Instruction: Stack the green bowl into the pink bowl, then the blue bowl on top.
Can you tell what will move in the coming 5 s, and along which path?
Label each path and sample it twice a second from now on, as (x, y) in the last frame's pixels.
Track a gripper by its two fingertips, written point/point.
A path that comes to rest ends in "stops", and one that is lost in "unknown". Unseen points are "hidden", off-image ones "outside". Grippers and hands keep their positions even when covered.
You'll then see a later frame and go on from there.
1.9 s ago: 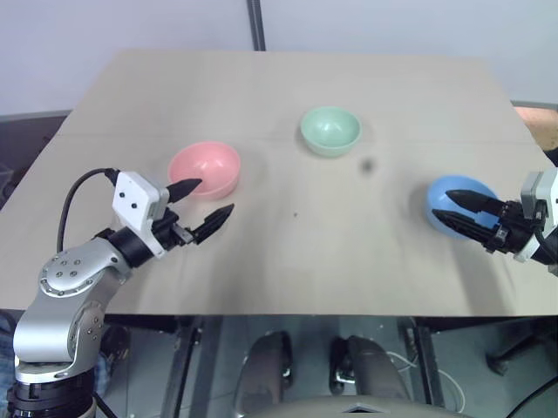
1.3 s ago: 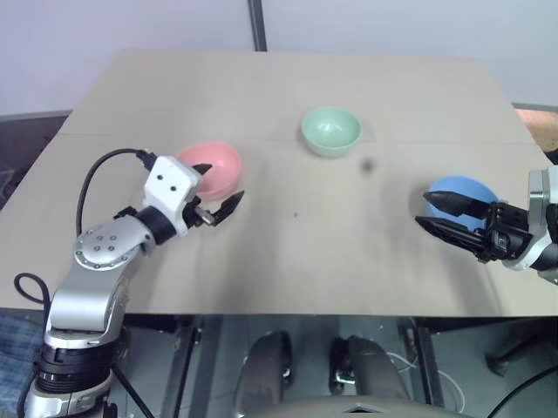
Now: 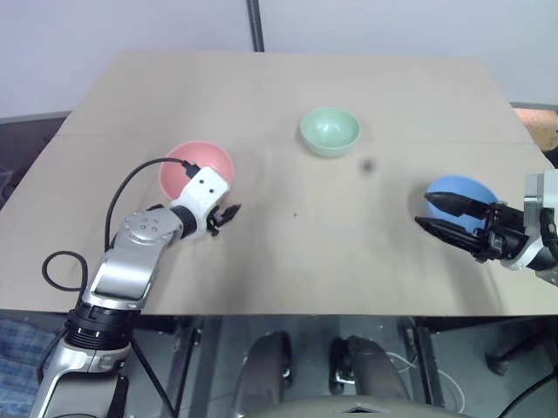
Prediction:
pink bowl: (196, 172) (225, 184) (256, 195) (287, 207) (295, 209) (289, 211) stops
green bowl: (330, 132) (330, 132) (330, 132) (330, 132) (330, 132) (327, 132) (322, 132) (321, 131) (320, 127) (308, 134) (269, 191)
left gripper: (206, 180)/(242, 205) (243, 200)/(257, 212) (275, 212)/(281, 226) (306, 224)/(306, 239) (269, 188)/(282, 219) (226, 173)/(249, 199) (207, 171)/(234, 195) (205, 173)/(233, 195) (207, 172)/(236, 194) (213, 172)/(240, 196) (224, 170)/(244, 198)
right gripper: (424, 195)/(414, 219) (423, 195)/(413, 218) (421, 196)/(411, 218) (419, 196)/(409, 218) (420, 195)/(410, 217) (401, 172)/(390, 194) (356, 134)/(344, 156) (329, 131)/(321, 150) (322, 135)/(316, 149) (307, 149)/(304, 160) (274, 212)/(273, 222)

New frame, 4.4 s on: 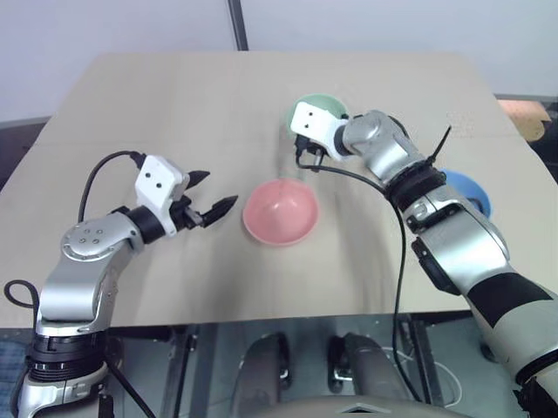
green bowl: (317, 119) (269, 192) (269, 187) (271, 185) (289, 208) stops
blue bowl: (453, 200) (454, 203) (458, 205) (458, 205) (458, 205) (457, 205) (435, 201) (383, 190) (331, 180) (299, 186) (295, 200)
left gripper: (210, 172)/(239, 195) (222, 170)/(243, 198) (229, 169)/(248, 198) (240, 186)/(256, 218) (242, 186)/(259, 218) (246, 194)/(259, 227) (247, 202)/(255, 238) (246, 202)/(255, 237) (246, 201)/(255, 237) (245, 201)/(254, 237) (244, 198)/(255, 233)
right gripper: (316, 133)/(311, 145) (275, 211)/(274, 221) (273, 215)/(272, 224) (270, 211)/(270, 226) (298, 182)/(298, 216) (362, 175)/(354, 203) (415, 186)/(399, 205) (370, 192)/(357, 209) (325, 199)/(316, 213) (302, 194)/(297, 212) (310, 160)/(306, 191)

